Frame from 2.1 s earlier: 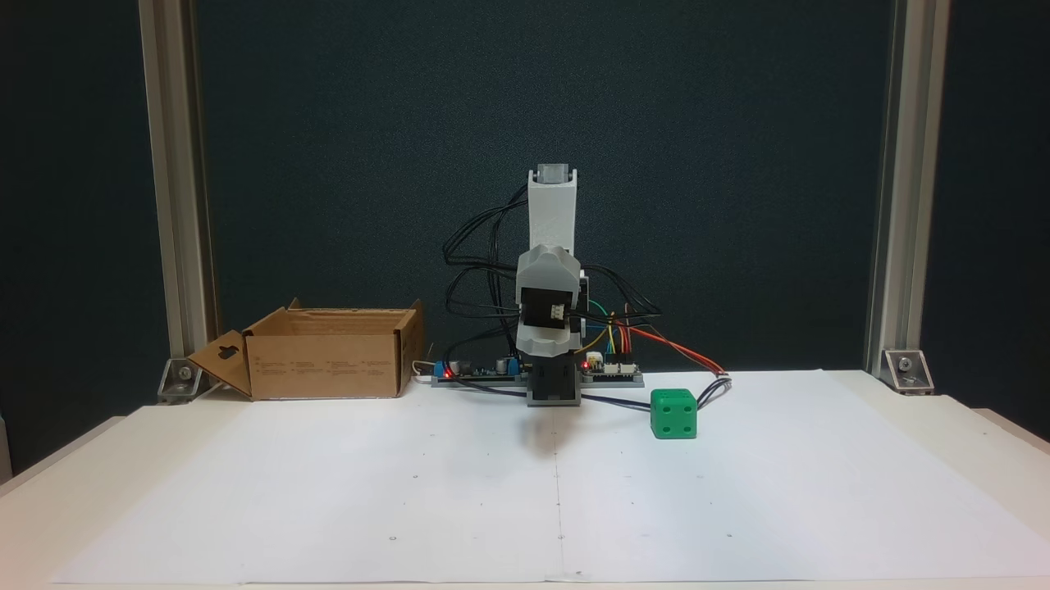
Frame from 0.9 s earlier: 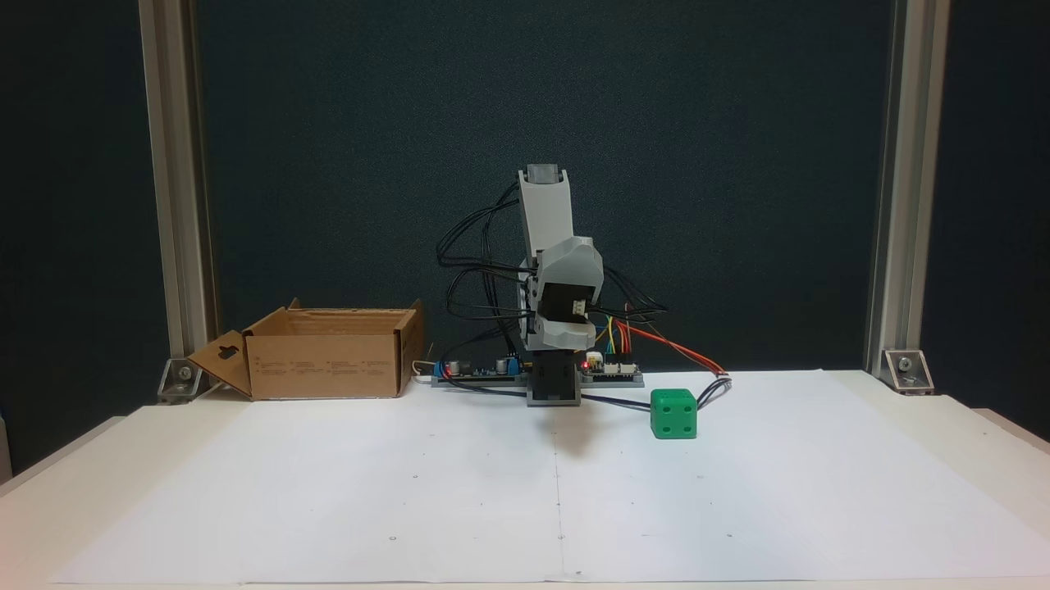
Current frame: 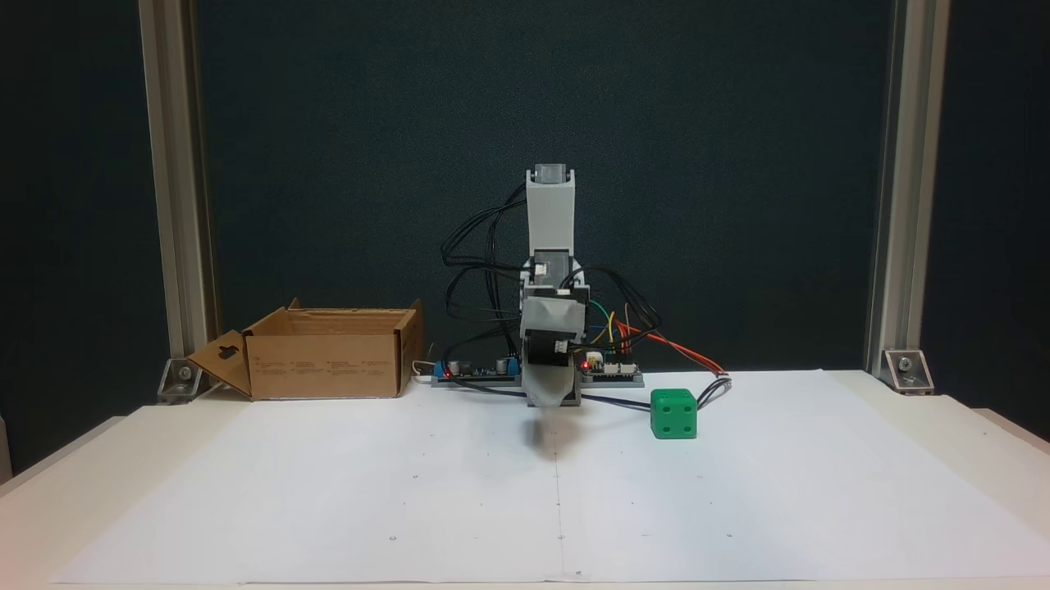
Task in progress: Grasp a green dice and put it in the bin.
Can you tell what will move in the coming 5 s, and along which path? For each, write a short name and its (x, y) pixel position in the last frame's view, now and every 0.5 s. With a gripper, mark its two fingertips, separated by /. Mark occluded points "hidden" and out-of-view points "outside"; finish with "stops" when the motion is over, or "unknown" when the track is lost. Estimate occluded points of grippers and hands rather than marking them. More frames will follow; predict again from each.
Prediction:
grey robot gripper: (548, 410)/(548, 405) (572, 375)/(570, 369) (601, 336)/(594, 330) (641, 327)/(616, 324) (681, 318)/(638, 318) (712, 331)/(656, 325) (687, 333)/(655, 325) (693, 347)/(664, 337) (698, 361)/(674, 350) (695, 374)/(675, 363) (687, 381)/(670, 369)

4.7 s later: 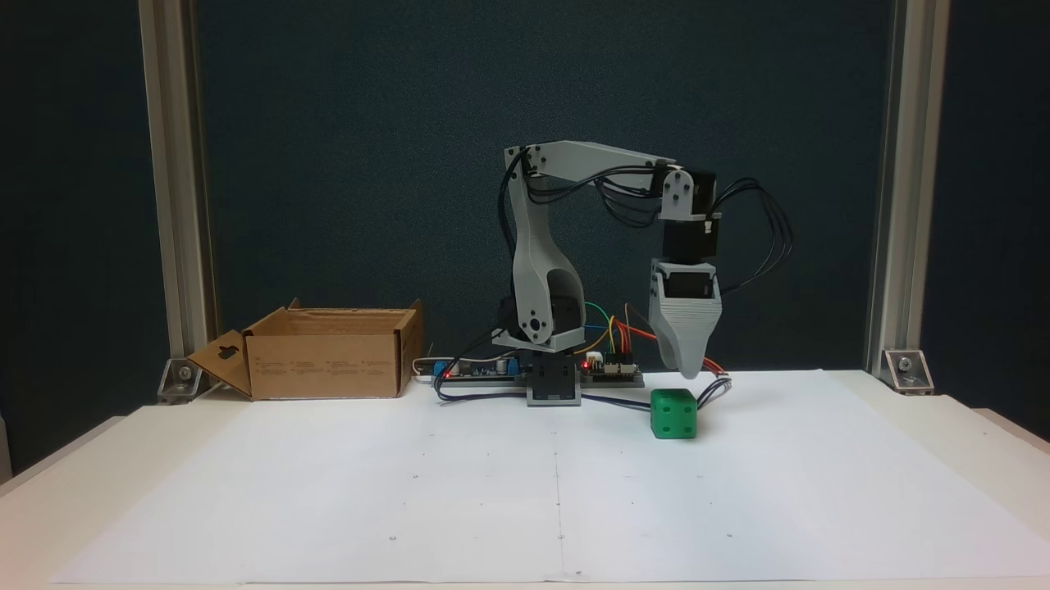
green dice: (673, 413) (673, 413) (673, 413) (673, 413) (673, 413) (673, 413) (673, 413) (673, 413) (673, 413) (671, 413) (665, 382)
grey robot gripper: (691, 379)/(673, 367) (684, 382)/(668, 370) (686, 398)/(669, 387) (684, 405)/(668, 393) (685, 415)/(669, 402) (686, 425)/(670, 410) (685, 433)/(672, 418) (682, 437)/(671, 421) (674, 440)/(671, 424) (667, 441)/(669, 424) (657, 408)/(663, 395)

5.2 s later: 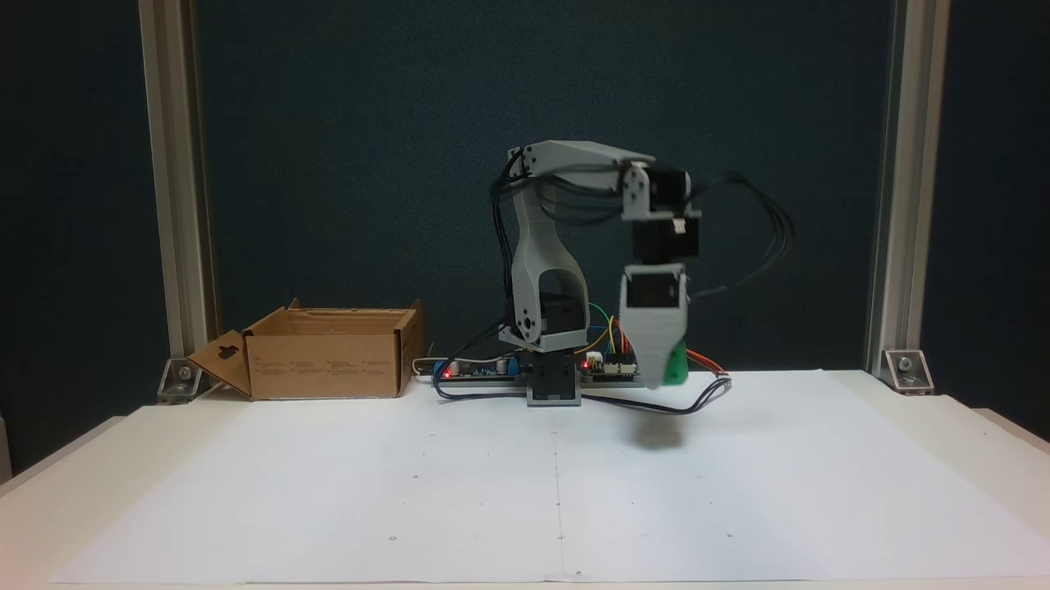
green dice: (663, 361) (557, 311) (414, 257) (340, 258) (341, 297) hidden hidden hidden hidden hidden hidden
grey robot gripper: (651, 387)/(660, 375) (530, 334)/(567, 326) (381, 272)/(434, 277) (312, 267)/(361, 277) (299, 303)/(353, 309) (300, 279)/(359, 304) (371, 235)/(420, 285) (456, 265)/(483, 325) (537, 311)/(539, 383) (555, 245)/(553, 311) (551, 229)/(551, 241)

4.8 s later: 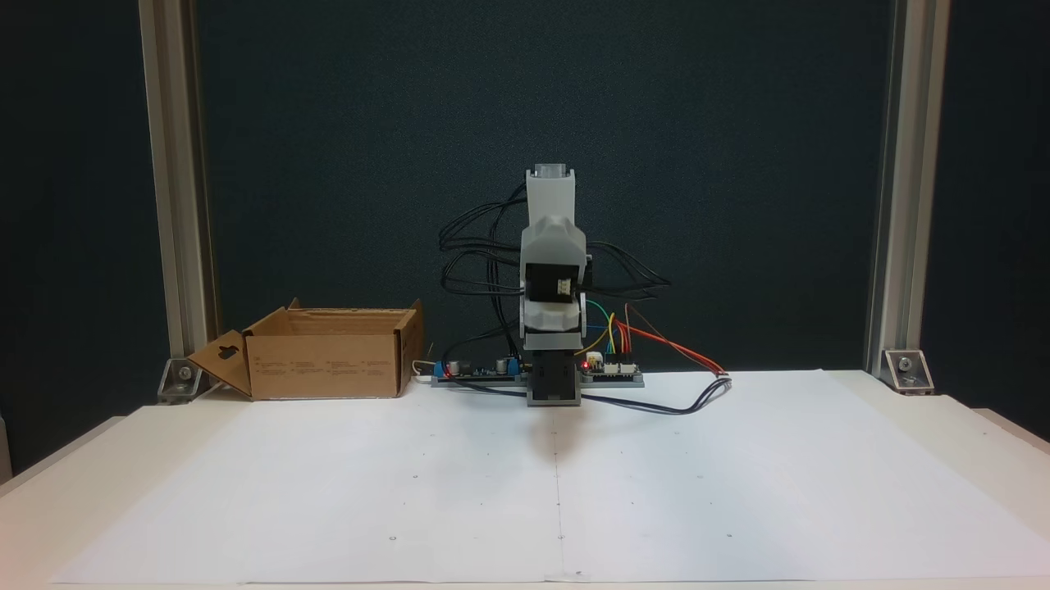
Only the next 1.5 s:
grey robot gripper: (555, 220)/(555, 233) (545, 244)/(545, 254) (546, 236)/(546, 247) (546, 228)/(546, 239)

